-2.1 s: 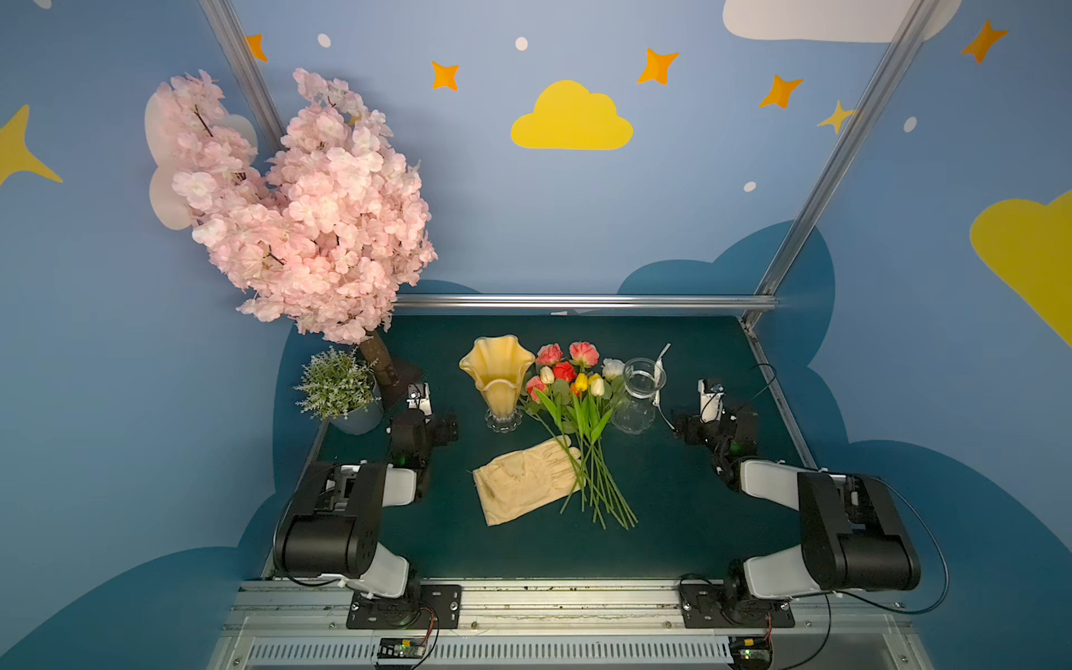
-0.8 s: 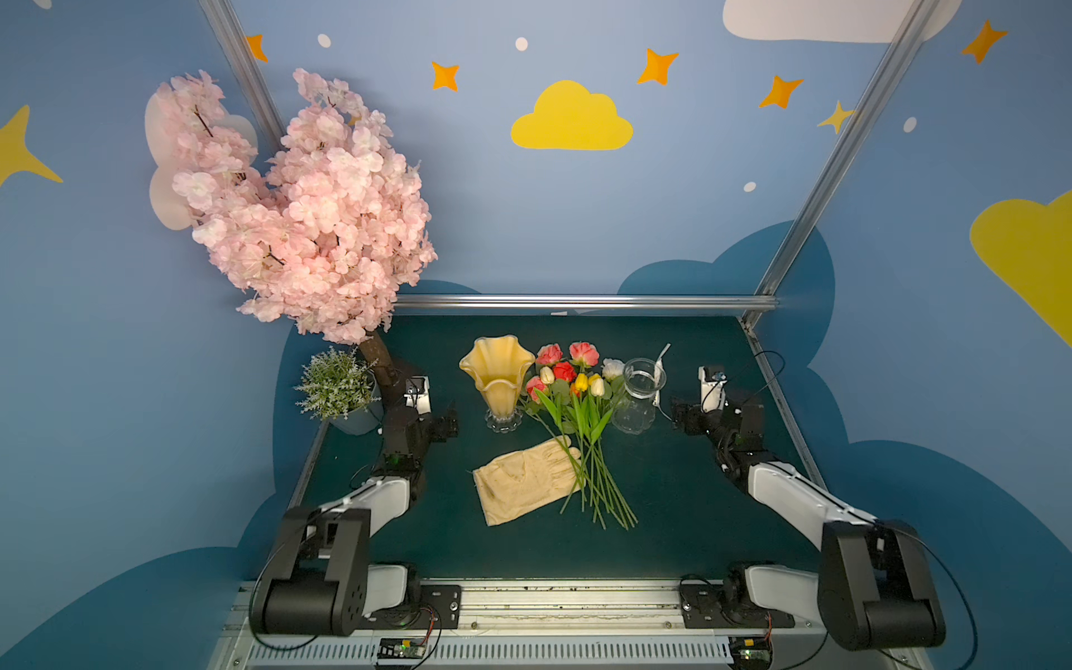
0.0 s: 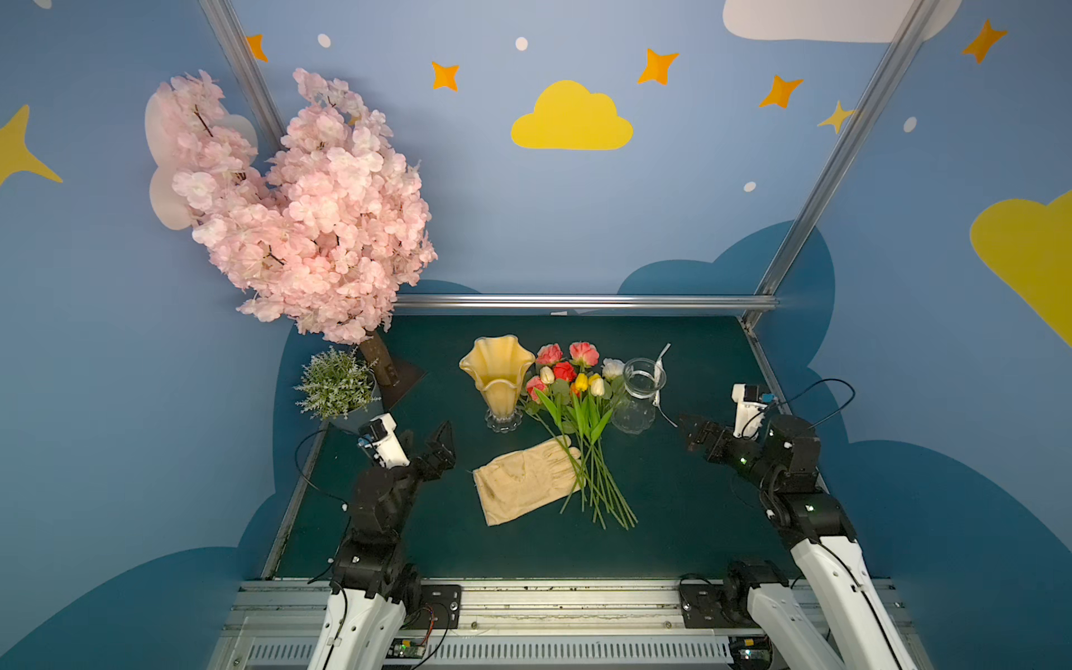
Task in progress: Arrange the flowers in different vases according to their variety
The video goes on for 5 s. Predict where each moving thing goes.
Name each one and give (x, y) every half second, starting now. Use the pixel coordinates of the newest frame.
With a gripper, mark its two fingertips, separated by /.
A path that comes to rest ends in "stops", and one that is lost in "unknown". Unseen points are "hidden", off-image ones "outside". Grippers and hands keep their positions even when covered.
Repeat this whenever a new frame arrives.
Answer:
white tulip: (588, 437) (588, 437) (588, 437) (588, 437) (587, 437) (585, 426) (607, 380) (679, 303) (675, 305) (641, 357) (641, 358)
left gripper: (447, 424)/(452, 457) (449, 428)/(455, 458) (451, 432)/(457, 460) (452, 435)/(459, 461) (452, 435)/(459, 461) (453, 435)/(459, 461) (454, 434)/(459, 460) (455, 432)/(460, 459) (457, 434)/(462, 459) (461, 434)/(466, 459) (484, 437)/(486, 462)
right gripper: (683, 420)/(685, 447) (648, 427)/(651, 453) (613, 434)/(617, 458) (584, 439)/(589, 462) (582, 441)/(587, 459) (583, 439)/(586, 445) (607, 407)/(611, 414) (662, 358)/(666, 365) (660, 350)/(663, 357) (652, 368)/(653, 380) (635, 387)/(641, 412)

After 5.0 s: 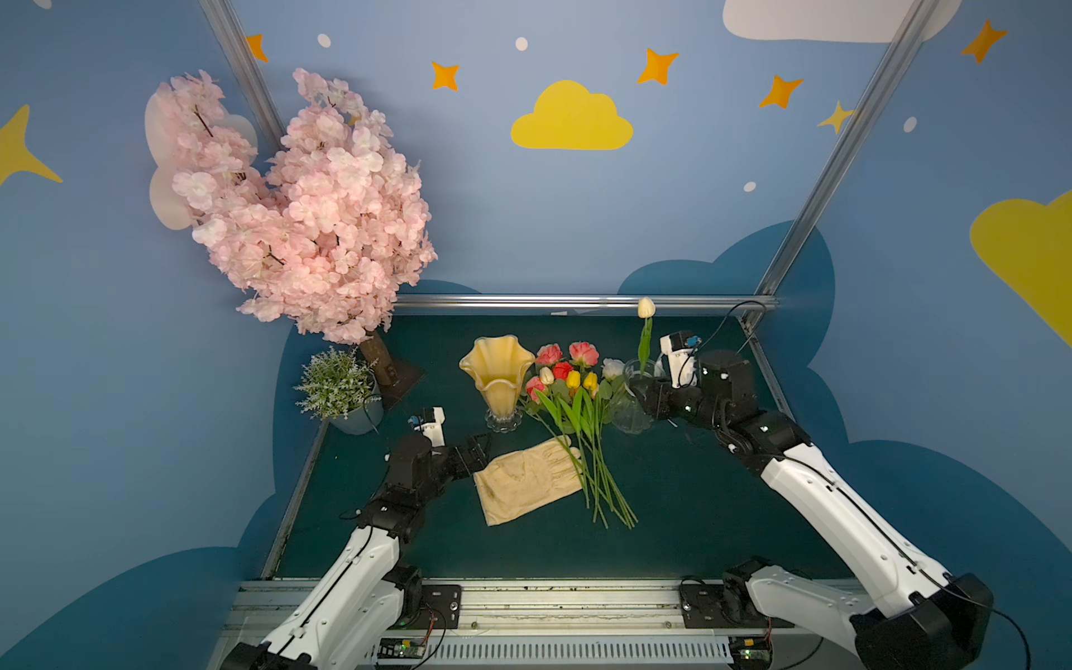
white tulip: (566, 425) (566, 425) (566, 425) (566, 425) (566, 425) (573, 409) (606, 350) (687, 288) (664, 311) (662, 359) (662, 362)
left gripper: (484, 437)/(486, 462) (510, 438)/(509, 463) (509, 434)/(507, 459) (507, 432)/(506, 457) (507, 432)/(506, 457) (509, 433)/(507, 458) (516, 437)/(513, 462) (543, 446)/(534, 472) (542, 446)/(534, 472) (543, 443)/(535, 470) (556, 430)/(549, 455)
right gripper: (635, 387)/(641, 412) (596, 420)/(605, 441) (576, 423)/(586, 443) (563, 426)/(573, 443) (559, 429)/(569, 442) (573, 423)/(578, 428) (610, 392)/(613, 399) (667, 348)/(670, 355) (653, 352)/(656, 359) (653, 378)/(655, 392) (658, 409)/(665, 438)

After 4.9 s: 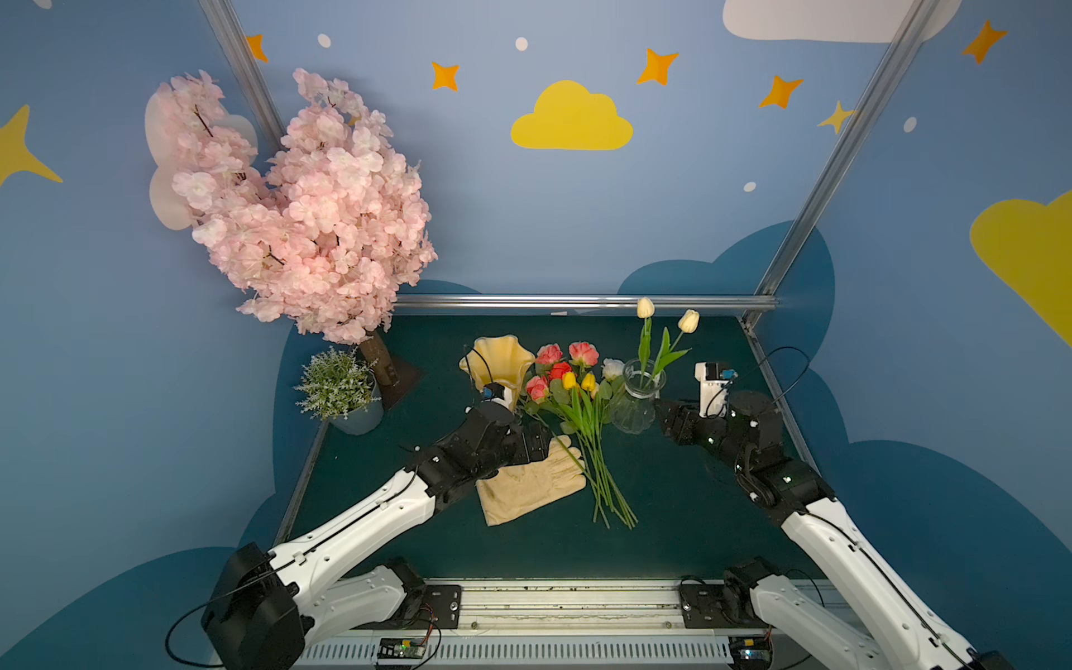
white rose: (586, 439) (586, 439) (586, 439) (586, 439) (586, 439) (587, 437) (587, 417) (580, 361) (562, 259) (507, 204) (489, 264)
left gripper: (553, 432)/(546, 457) (574, 419)/(568, 439) (586, 410)/(578, 429) (589, 406)/(581, 424) (590, 403)/(584, 416) (592, 405)/(588, 411) (598, 392)/(595, 398) (591, 373)/(586, 379) (565, 318)/(558, 322) (516, 285)/(508, 287) (500, 325)/(494, 328)
right gripper: (657, 407)/(663, 435) (667, 424)/(675, 454) stops

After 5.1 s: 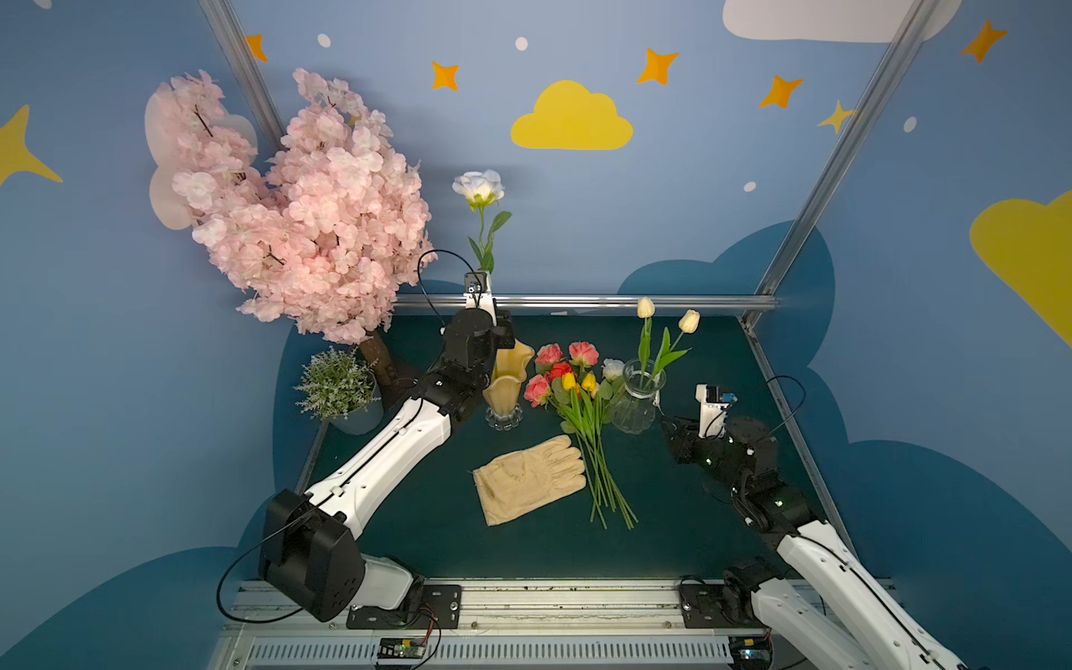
white rose: (487, 275) (466, 301) stops
yellow tulip: (586, 434) (586, 434) (586, 434) (586, 434) (586, 434) (586, 434) (586, 434) (586, 420) (606, 370) (658, 311) (659, 320)
left gripper: (499, 332)/(492, 335) (496, 343)/(492, 374) (512, 401)/(509, 430) (528, 442)/(521, 473) (534, 451)/(523, 486) stops
right gripper: (665, 420)/(672, 452) (655, 424)/(663, 454) (629, 426)/(638, 455) (601, 435)/(612, 460) (580, 441)/(592, 461) (571, 434)/(583, 452) (571, 435)/(581, 451) (582, 430)/(587, 437) (605, 405)/(609, 412) (648, 364)/(651, 371) (653, 358)/(655, 366)

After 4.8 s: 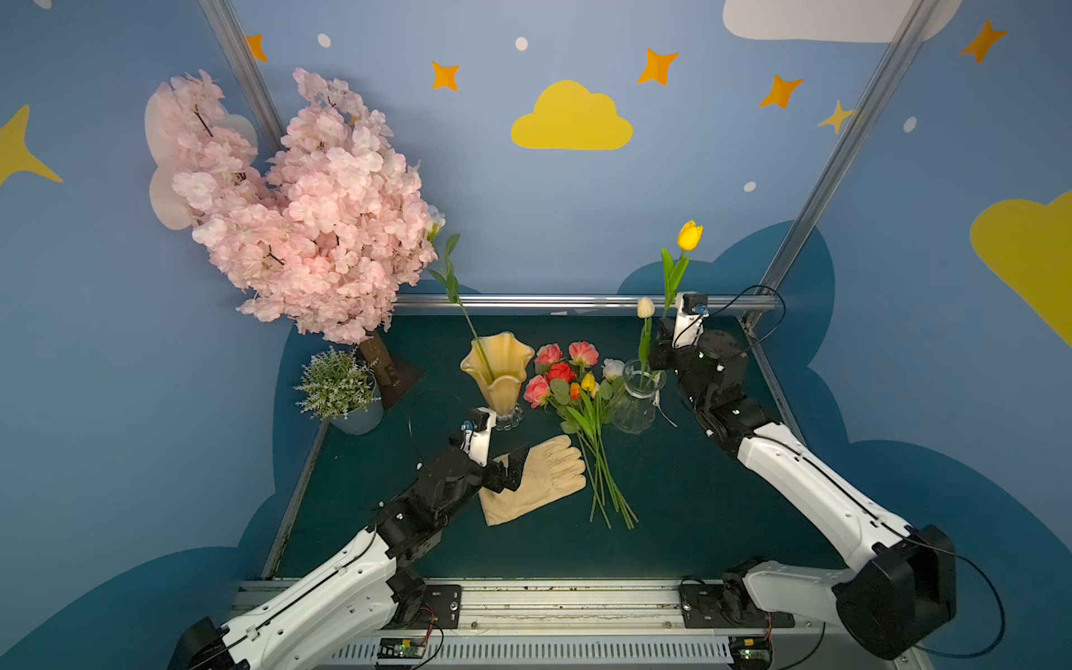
yellow tulip: (670, 293) (641, 360) stops
yellow tulip: (598, 439) (598, 439) (598, 439) (598, 439) (598, 439) (598, 439) (598, 439) (598, 439) (597, 439) (598, 423) (632, 364)
right gripper: (657, 350)/(660, 357) (647, 370)/(648, 380) (653, 380)/(660, 409) (625, 425)/(635, 452) (596, 432)/(608, 452) (588, 431)/(600, 449) (583, 431)/(595, 447) (584, 433)/(593, 446) (588, 435)/(594, 444) (598, 428)/(602, 435) (628, 398)/(631, 405)

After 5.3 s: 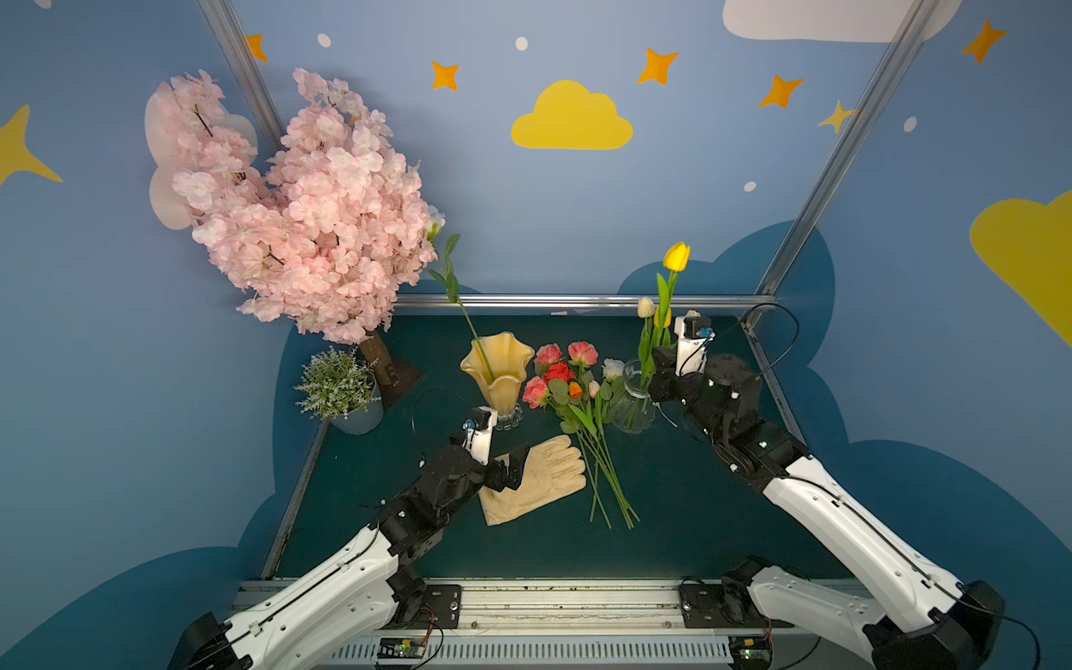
yellow tulip: (660, 322) (651, 308) (642, 338) (638, 357) stops
left gripper: (528, 449)/(518, 486) (528, 449)/(518, 486) (529, 449)/(519, 486) (536, 447)/(528, 482) (554, 444)/(548, 471) (594, 441)/(587, 464) (598, 432)/(589, 452) (595, 431)/(587, 446) (590, 426)/(585, 436) stops
right gripper: (650, 375)/(653, 382) (642, 359)/(645, 366) (642, 369)/(648, 387) (649, 392)/(657, 422) (655, 428)/(663, 460) (666, 432)/(675, 466) stops

